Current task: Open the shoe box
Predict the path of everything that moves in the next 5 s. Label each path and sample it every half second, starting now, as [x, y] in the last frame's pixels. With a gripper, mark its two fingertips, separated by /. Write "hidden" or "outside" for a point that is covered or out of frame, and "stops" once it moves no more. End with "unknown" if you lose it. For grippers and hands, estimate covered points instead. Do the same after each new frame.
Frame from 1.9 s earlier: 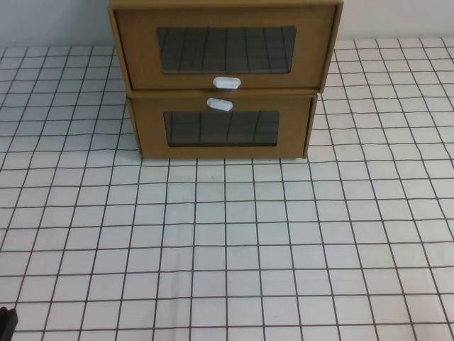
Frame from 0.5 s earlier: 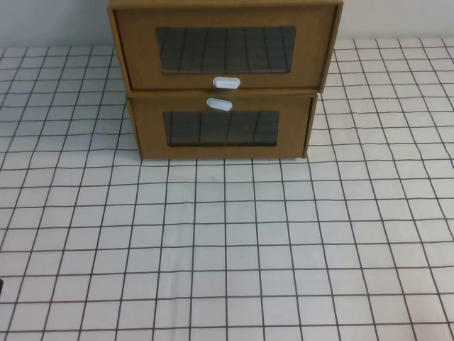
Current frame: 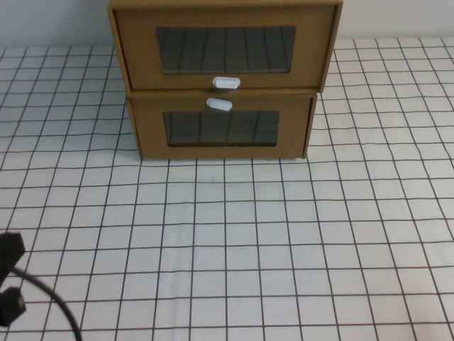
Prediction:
left gripper: [17, 235]/[23, 249] [87, 45]/[85, 60] outside outside outside outside outside outside outside outside outside
right gripper: outside outside outside outside outside outside outside [338, 165]/[343, 179] [310, 144]/[313, 163] [275, 118]/[275, 142] [240, 93]/[237, 121]

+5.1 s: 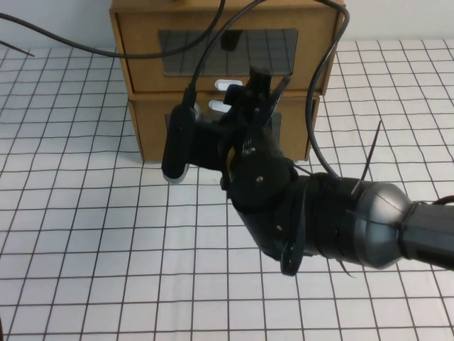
right gripper: [233, 87]/[230, 117] [236, 91]/[233, 118] [240, 94]/[236, 119] [236, 90]/[233, 116] [231, 86]/[229, 112] [227, 82]/[226, 108] [227, 85]/[226, 108] [223, 84]/[222, 105] [224, 83]/[223, 102] [224, 84]/[223, 100] [224, 92]/[223, 103]

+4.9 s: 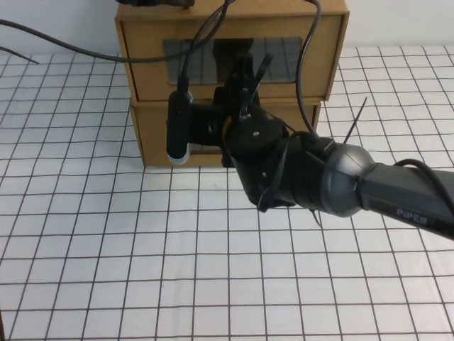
brown cardboard shoe box drawer with window and white handle: [231, 56] [231, 53] [231, 52] [231, 52] [232, 54] [233, 57] [233, 56] [233, 55] [233, 55] [233, 55] [243, 61]
right gripper: [223, 89]/[223, 100] [224, 106]/[223, 117] [226, 121]/[225, 131] [226, 102]/[226, 122] [235, 93]/[234, 117] [226, 90]/[225, 112] [231, 87]/[231, 105] [234, 87]/[233, 102] [232, 86]/[231, 98] [232, 87]/[232, 97] [241, 101]/[241, 111]

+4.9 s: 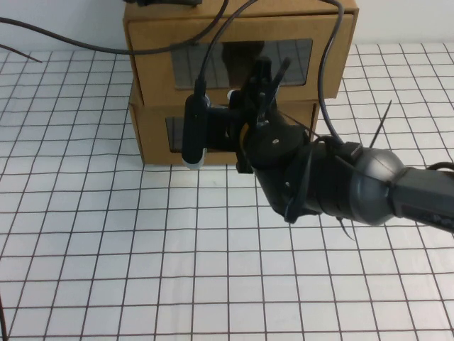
brown cardboard shoe box drawer with window and white handle: [240, 58] [251, 77] [258, 93] [258, 117] [259, 120] stops
left gripper: [202, 0]/[200, 4] outside outside outside outside outside outside outside outside [3, 281]/[13, 283] [3, 282]/[14, 284]
right gripper: [238, 92]/[238, 102] [253, 136]/[253, 146] [260, 166]/[260, 176] [254, 213]/[254, 223] [267, 200]/[266, 225] [305, 202]/[295, 252] [416, 68]/[426, 86] outside outside outside outside

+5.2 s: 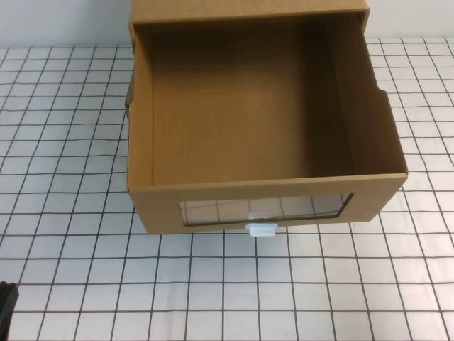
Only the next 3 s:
left gripper: [4, 283]/[14, 285] [4, 283]/[14, 285] [4, 283]/[14, 285] [4, 283]/[14, 285] [3, 283]/[13, 285] [0, 291]/[7, 293] [0, 308]/[2, 311]

